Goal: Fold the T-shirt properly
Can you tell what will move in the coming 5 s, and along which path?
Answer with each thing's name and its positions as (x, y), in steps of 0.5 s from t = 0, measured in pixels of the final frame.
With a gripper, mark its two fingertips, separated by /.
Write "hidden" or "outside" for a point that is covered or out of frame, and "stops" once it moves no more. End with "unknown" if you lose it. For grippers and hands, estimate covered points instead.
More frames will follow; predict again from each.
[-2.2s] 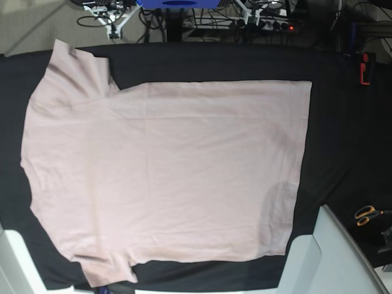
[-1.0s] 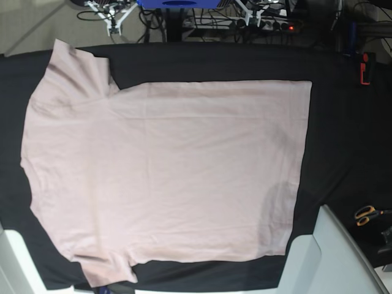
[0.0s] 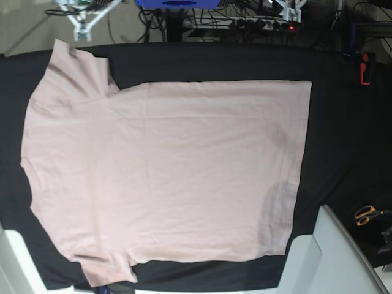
robot's left gripper: (277, 13)/(277, 13) (283, 41)/(282, 41) (332, 72)/(320, 73) (353, 74)/(342, 75) (349, 69)/(339, 70) (345, 74)/(335, 76) (328, 71)/(313, 78) (313, 89)/(299, 97) (306, 92)/(292, 100) (294, 92)/(294, 92) (277, 96)/(277, 97)
robot's right gripper: (94, 12)/(94, 12) (81, 42)/(81, 42) (55, 77)/(40, 76) (49, 72)/(35, 66) (71, 69)/(58, 63) (68, 64)/(67, 64) (68, 64)/(67, 64) (68, 64)/(67, 63) (68, 64)/(67, 63) (68, 64)/(67, 63) (64, 81)/(63, 81)

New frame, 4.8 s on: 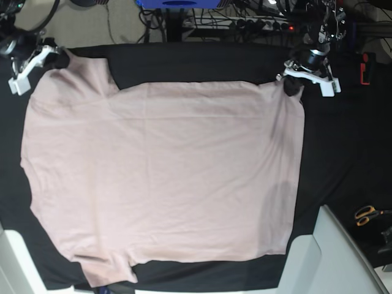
pale pink T-shirt: (157, 169) (157, 172) (157, 179) (157, 188) (157, 193) (157, 198) (157, 200) stops
robot's left gripper: (286, 91)/(286, 91) (284, 112)/(284, 112) (284, 136)/(283, 137) (281, 151)/(281, 151) (280, 159)/(279, 159) (277, 166)/(276, 166) (277, 173)/(276, 173) (277, 176)/(277, 176) (278, 176)/(277, 176) (278, 185)/(277, 185) (282, 186)/(276, 186)
robot's right gripper: (64, 70)/(64, 69) (55, 103)/(55, 103) (49, 131)/(48, 131) (56, 163)/(55, 163) (66, 189)/(66, 189) (66, 197)/(66, 197) (66, 205)/(66, 205) (70, 207)/(69, 207) (70, 208)/(69, 207) (69, 211)/(68, 210) (71, 216)/(70, 216)

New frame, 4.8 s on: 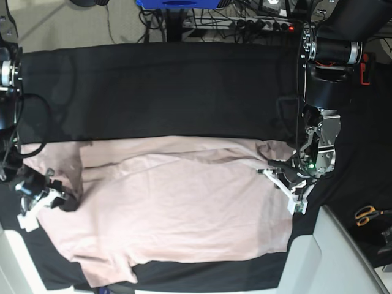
robot's left gripper: (278, 185)/(277, 185) (323, 190)/(297, 199) (325, 152)/(295, 154) (304, 110)/(282, 120) (304, 109)/(282, 120) (304, 110)/(282, 121) (304, 111)/(282, 121) (304, 111)/(282, 121) (303, 124)/(282, 136) (303, 140)/(285, 156) (292, 147)/(275, 165)
robot's right gripper: (73, 212)/(72, 212) (62, 218)/(52, 211) (19, 158)/(16, 148) (28, 147)/(29, 133) (35, 169)/(35, 154) (23, 151)/(23, 136) (27, 162)/(28, 147) (36, 169)/(36, 156) (37, 160)/(37, 160) stops

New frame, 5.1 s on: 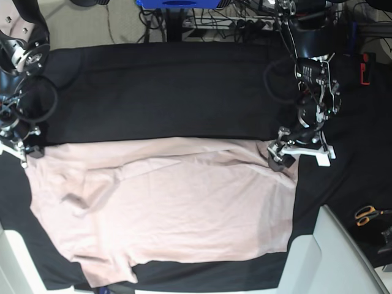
pale pink T-shirt: (159, 202) (159, 202) (159, 202) (159, 189) (160, 173) (161, 154) (161, 141) (161, 135) (163, 131) stops
robot's left gripper: (291, 150)/(274, 167) (283, 152)/(278, 157) (280, 154)/(280, 154) (290, 141)/(290, 141) (295, 120)/(294, 120) (300, 94)/(299, 94) (299, 84)/(298, 85) (298, 74)/(298, 74) (307, 68)/(306, 68) (304, 66)/(304, 67) (321, 59)/(307, 70)
robot's right gripper: (37, 158)/(37, 157) (36, 156)/(36, 155) (36, 156)/(36, 155) (23, 154)/(23, 153) (28, 121)/(28, 120) (30, 101)/(30, 100) (32, 88)/(31, 88) (32, 78)/(32, 78) (29, 81)/(28, 81) (29, 80)/(29, 79) (25, 85)/(20, 69)

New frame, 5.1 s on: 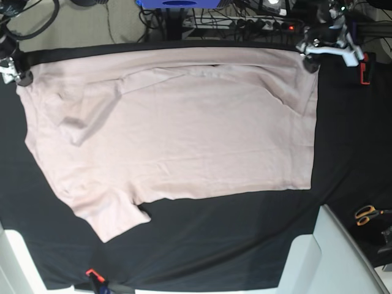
robot's left gripper: (328, 53)/(313, 67) outside/(384, 83) (338, 100)/(338, 101) (351, 103)/(351, 103) (357, 98)/(356, 98) (358, 99)/(358, 99) (358, 98)/(357, 98) (357, 99)/(356, 99) (354, 96)/(354, 96) stops
robot's right gripper: (23, 86)/(17, 68) (29, 108)/(13, 99) (56, 115)/(47, 112) (37, 155)/(37, 155) (50, 179)/(38, 175) (56, 174)/(40, 171) (56, 178)/(56, 178) (47, 175)/(47, 175) (41, 154)/(41, 154) (52, 151)/(36, 149) (60, 175)/(43, 171)

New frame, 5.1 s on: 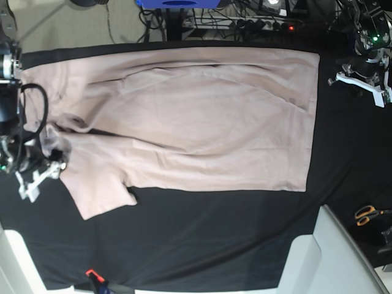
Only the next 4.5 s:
robot's left gripper: (356, 95)/(356, 95) (357, 96)/(356, 96) (357, 96)/(356, 96) (357, 107)/(356, 108) (344, 157)/(325, 167) (323, 176)/(303, 184) (309, 181)/(288, 188) (307, 180)/(296, 184) (302, 182)/(301, 183) (304, 186)/(303, 186)
robot's right gripper: (64, 170)/(47, 165) (66, 172)/(49, 167) (73, 176)/(56, 171) (64, 177)/(64, 177) (65, 176)/(65, 176) (65, 175)/(64, 175) (65, 175)/(64, 175) (61, 172)/(60, 172) (62, 173)/(61, 172) (62, 186)/(61, 186)

